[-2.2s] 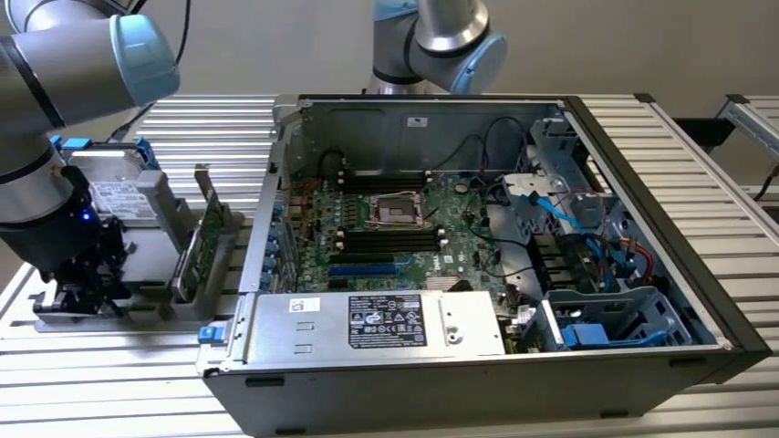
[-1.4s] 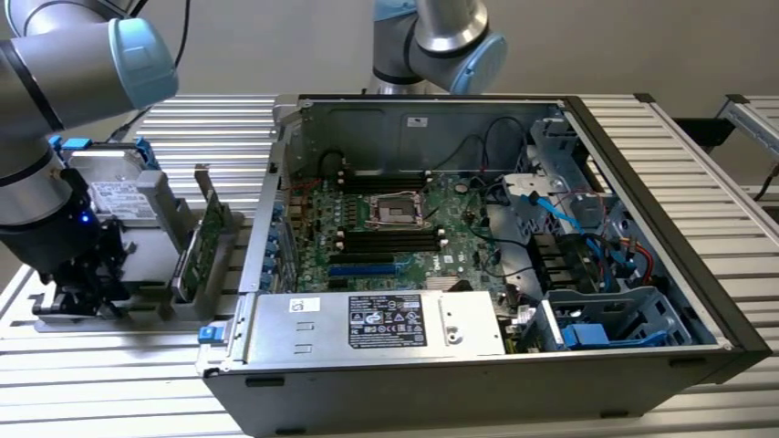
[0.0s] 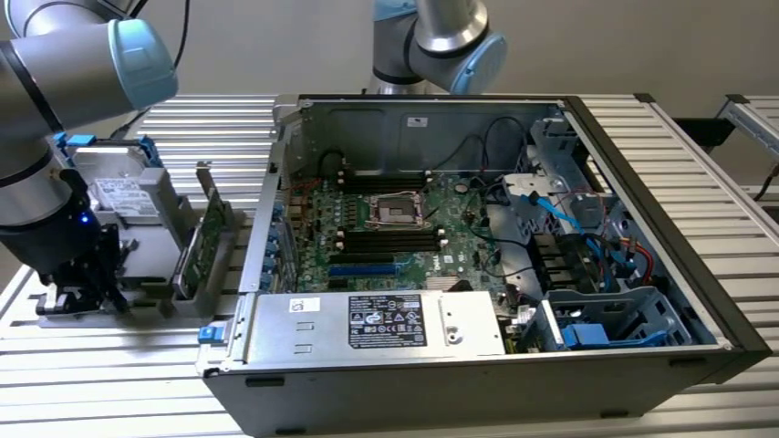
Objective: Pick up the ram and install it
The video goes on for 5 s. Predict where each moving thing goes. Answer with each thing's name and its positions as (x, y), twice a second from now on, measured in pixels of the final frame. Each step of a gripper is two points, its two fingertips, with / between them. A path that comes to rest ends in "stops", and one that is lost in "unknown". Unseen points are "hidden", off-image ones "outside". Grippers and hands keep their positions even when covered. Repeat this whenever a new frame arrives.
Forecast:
green RAM stick: (103, 304) (103, 304) (103, 304) (103, 304) (103, 303) (102, 300) (99, 297) (96, 294) (92, 288) (88, 281) (85, 273)
gripper: (115, 306)/(112, 312) (114, 308)/(113, 310) (114, 308)/(113, 310) (114, 307)/(113, 310) (112, 305)/(111, 308) (111, 303)/(109, 305) (108, 299)/(107, 302) (105, 295)/(103, 298) (100, 289)/(99, 291) (96, 282)/(94, 284) (95, 274)/(93, 276)

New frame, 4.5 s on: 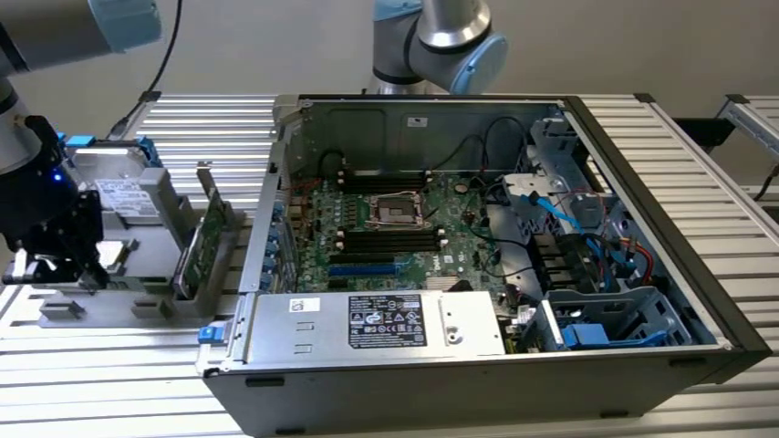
green RAM stick: (88, 281) (85, 273) (88, 266) (98, 254) (105, 243) (113, 231) (122, 220) (131, 210) (142, 200) (160, 191) (178, 182)
gripper: (96, 282)/(94, 284) (95, 274)/(93, 276) (101, 265)/(99, 267) (109, 255)/(108, 257) (118, 244)/(117, 246) (127, 233)/(126, 235) (137, 221)/(135, 223) (147, 209)/(146, 211) (159, 198)/(158, 200) (174, 188)/(173, 190) (193, 181)/(192, 183)

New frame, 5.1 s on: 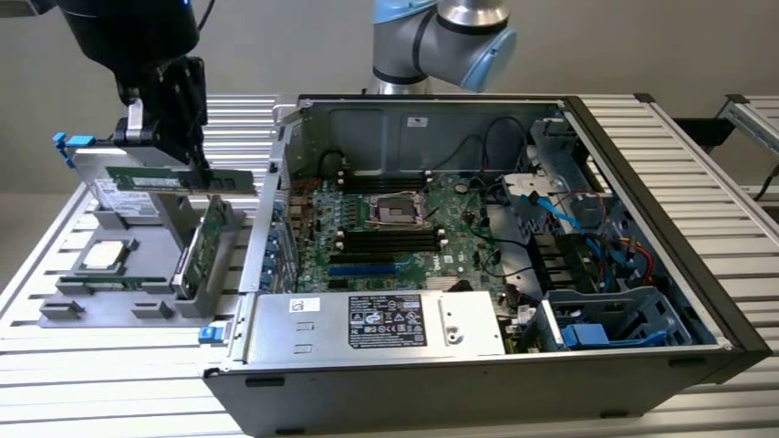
green RAM stick: (181, 180) (203, 177) (230, 175) (255, 173) (280, 172) (304, 171) (334, 167) (363, 161) (377, 151) (386, 144) (392, 138)
gripper: (198, 180)/(196, 182) (222, 177)/(221, 180) (246, 176)/(245, 178) (271, 174)/(270, 176) (295, 172)/(295, 175) (319, 171)/(319, 173) (344, 169)/(344, 171) (374, 163)/(374, 165) (391, 150)/(391, 152) (398, 142)/(399, 144) (403, 136)/(403, 137)

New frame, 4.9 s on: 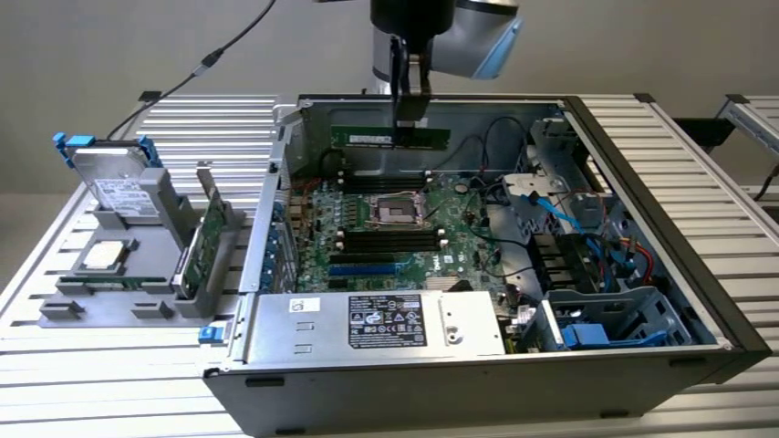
green RAM stick: (391, 139) (397, 137) (400, 140) (402, 144) (401, 149) (400, 155) (399, 159) (397, 164) (395, 167) (392, 172) (390, 176)
gripper: (402, 137)/(402, 138) (407, 136)/(407, 138) (411, 138)/(411, 139) (412, 141)/(412, 143) (411, 146)/(411, 148) (410, 152)/(411, 154) (409, 157)/(409, 159) (408, 162)/(408, 163) (404, 165)/(404, 167) (403, 169)/(403, 171) (402, 174)/(402, 176)

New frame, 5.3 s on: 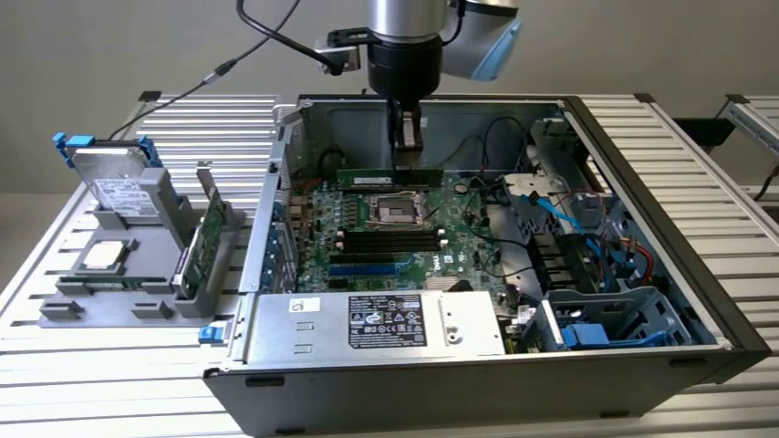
green RAM stick: (389, 179) (389, 179) (389, 180) (389, 180) (389, 181) (389, 185) (389, 190) (389, 196) (389, 201) (389, 206) (389, 211)
gripper: (400, 177)/(401, 178) (399, 179)/(400, 181) (399, 179)/(400, 181) (399, 179)/(400, 181) (399, 179)/(400, 181) (399, 184)/(399, 186) (399, 189)/(399, 191) (398, 195)/(398, 196) (398, 199)/(398, 201) (398, 205)/(398, 206) (398, 210)/(398, 211)

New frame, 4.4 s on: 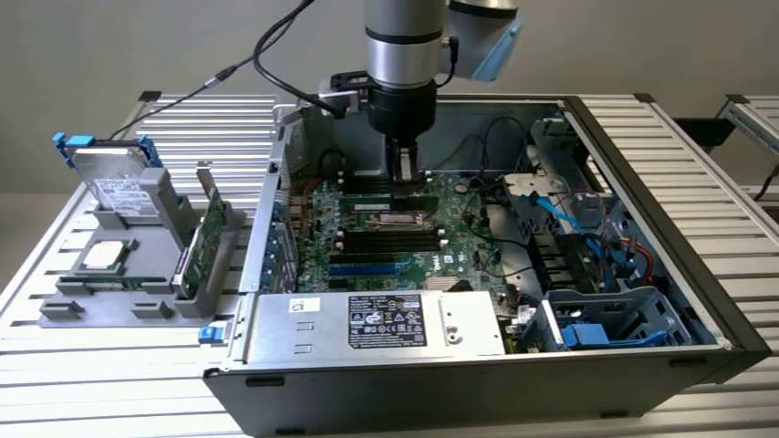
green RAM stick: (389, 206) (389, 210) (389, 215) (388, 219) (387, 221) (388, 223) (390, 226) (393, 229) stops
gripper: (398, 204)/(398, 205) (397, 209)/(398, 211) (398, 214)/(399, 215) (398, 217)/(398, 219) (394, 219)/(394, 220) (401, 220)/(401, 222) (404, 223)/(404, 225) (403, 227)/(403, 228) stops

